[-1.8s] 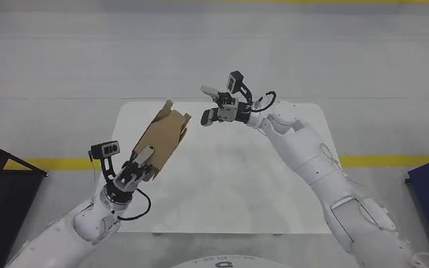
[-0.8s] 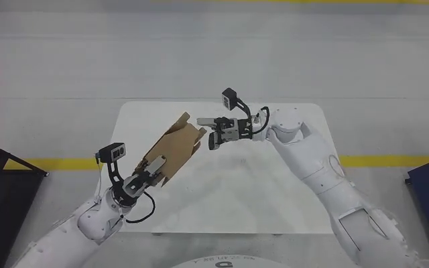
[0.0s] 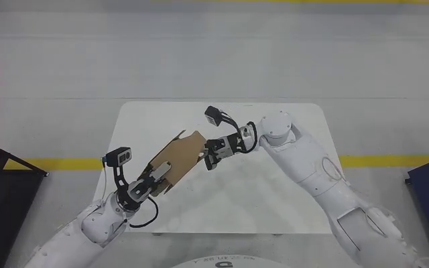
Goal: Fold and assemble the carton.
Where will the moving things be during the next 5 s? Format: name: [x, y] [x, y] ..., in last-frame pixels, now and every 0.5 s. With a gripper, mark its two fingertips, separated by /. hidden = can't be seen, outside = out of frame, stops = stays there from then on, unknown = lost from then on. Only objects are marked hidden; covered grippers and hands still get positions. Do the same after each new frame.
brown cardboard carton: [176, 160] [174, 159] [174, 159] [179, 166] [177, 163] [173, 158] [174, 155] [179, 154] [184, 153] [187, 154] [188, 157]
robot's left gripper: [171, 163]/[170, 163] [169, 163]/[169, 164] [168, 163]/[167, 164] [174, 164]/[173, 164] [164, 161]/[164, 161] [158, 154]/[158, 154] [165, 143]/[164, 143] [180, 148]/[179, 148] [176, 145]/[176, 145] [180, 148]/[180, 148] [179, 149]/[178, 149]
robot's right gripper: [188, 150]/[202, 163] [194, 140]/[204, 156] [191, 139]/[204, 156] [187, 145]/[205, 161] [183, 152]/[202, 166] [214, 141]/[217, 156] [224, 149]/[223, 160] [209, 145]/[212, 157] [218, 145]/[215, 155] [207, 142]/[211, 155] [200, 150]/[209, 160]

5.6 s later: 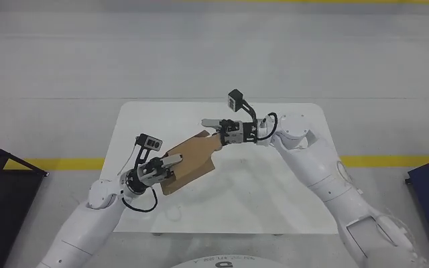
brown cardboard carton: [190, 161] [190, 160] [188, 160] [186, 160] [186, 161] [186, 163] [183, 165] [179, 165] [182, 163] stops
robot's right gripper: [203, 120]/[208, 142] [201, 138]/[207, 152] [195, 142]/[205, 155] [215, 142]/[216, 154] [205, 144]/[211, 156] [219, 142]/[218, 153] [207, 150]/[216, 158] [206, 152]/[216, 159] [213, 158]/[219, 162] [201, 155]/[212, 161] [219, 142]/[217, 152]

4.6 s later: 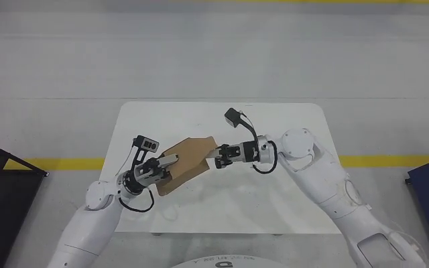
brown cardboard carton: [184, 163] [182, 163] [179, 163] [182, 162] [183, 163] [182, 165] [182, 163] [186, 165] [183, 166] [185, 168] [186, 171]
robot's left gripper: [180, 156]/[179, 156] [180, 155]/[179, 155] [180, 155]/[180, 155] [178, 155]/[177, 155] [180, 156]/[180, 156] [181, 156]/[180, 156] [179, 156]/[179, 156] [184, 158]/[184, 158] [183, 160]/[183, 160] [186, 161]/[186, 161] [186, 163]/[186, 163]
robot's right gripper: [202, 153]/[212, 159] [217, 144]/[216, 154] [198, 157]/[212, 160] [207, 159]/[216, 160] [203, 160]/[215, 161] [200, 163]/[213, 163] [211, 152]/[218, 156] [214, 155]/[218, 158] [204, 163]/[220, 163] [200, 164]/[217, 164] [199, 155]/[217, 159]

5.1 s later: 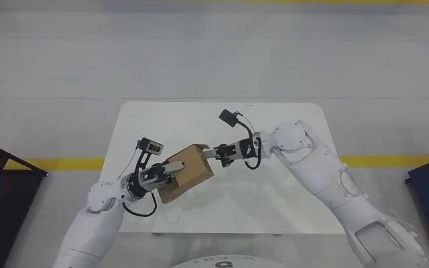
brown cardboard carton: [186, 172] [183, 173] [181, 172] [178, 153] [186, 142] [193, 141] stops
robot's left gripper: [186, 163]/[185, 163] [184, 173]/[184, 173] [180, 170]/[180, 170] [172, 137]/[171, 137] [187, 124]/[187, 123] [198, 126]/[197, 125] [199, 130]/[199, 130] [197, 130]/[197, 129] stops
robot's right gripper: [200, 155]/[218, 159] [225, 151]/[228, 156] [224, 152]/[227, 158] [233, 123]/[231, 134] [221, 139]/[227, 142] [216, 140]/[225, 142] [208, 136]/[221, 141] [223, 125]/[224, 134] [235, 115]/[233, 129] [220, 126]/[224, 137] [228, 118]/[227, 132]

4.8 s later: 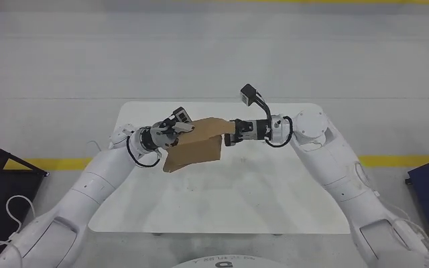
brown cardboard carton: [194, 143] [193, 147] [193, 149] [193, 151] [192, 153] [190, 152] [189, 152] [191, 153] [190, 153] stops
robot's left gripper: [195, 129]/[195, 129] [194, 133]/[194, 132] [195, 135]/[195, 134] [196, 137]/[196, 136] stops
robot's right gripper: [215, 124]/[221, 137] [244, 107]/[234, 125] [220, 128]/[225, 137] [232, 125]/[227, 136] [223, 142]/[224, 146] [217, 141]/[222, 146] [218, 134]/[224, 142] [222, 130]/[226, 139] [226, 133]/[226, 141] [218, 141]/[223, 145] [211, 142]/[221, 145]

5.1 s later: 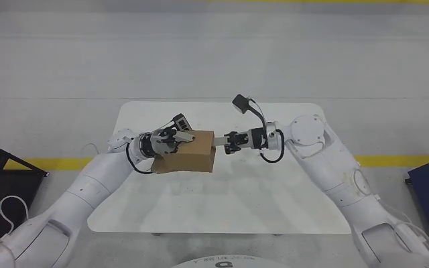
brown cardboard carton: [186, 152] [186, 151] [188, 152] [187, 156] [186, 158] [190, 157] [186, 157] [181, 165] [189, 180] [192, 186] [192, 186]
robot's left gripper: [196, 139]/[196, 139] [196, 139]/[196, 139] [191, 138]/[191, 138] [189, 143]/[189, 142] [194, 145]/[194, 144] [195, 145]/[195, 144] [191, 143]/[191, 142] [198, 162]/[199, 162] [188, 176]/[212, 172] [178, 152]/[205, 135] [147, 160]/[146, 144]
robot's right gripper: [210, 142]/[221, 145] [205, 140]/[220, 143] [228, 141]/[232, 142] [222, 151]/[229, 149] [208, 156]/[221, 153] [201, 152]/[217, 150] [232, 143]/[235, 143] [253, 141]/[249, 141] [257, 147]/[252, 145] [240, 145]/[244, 146] [206, 165]/[233, 161]

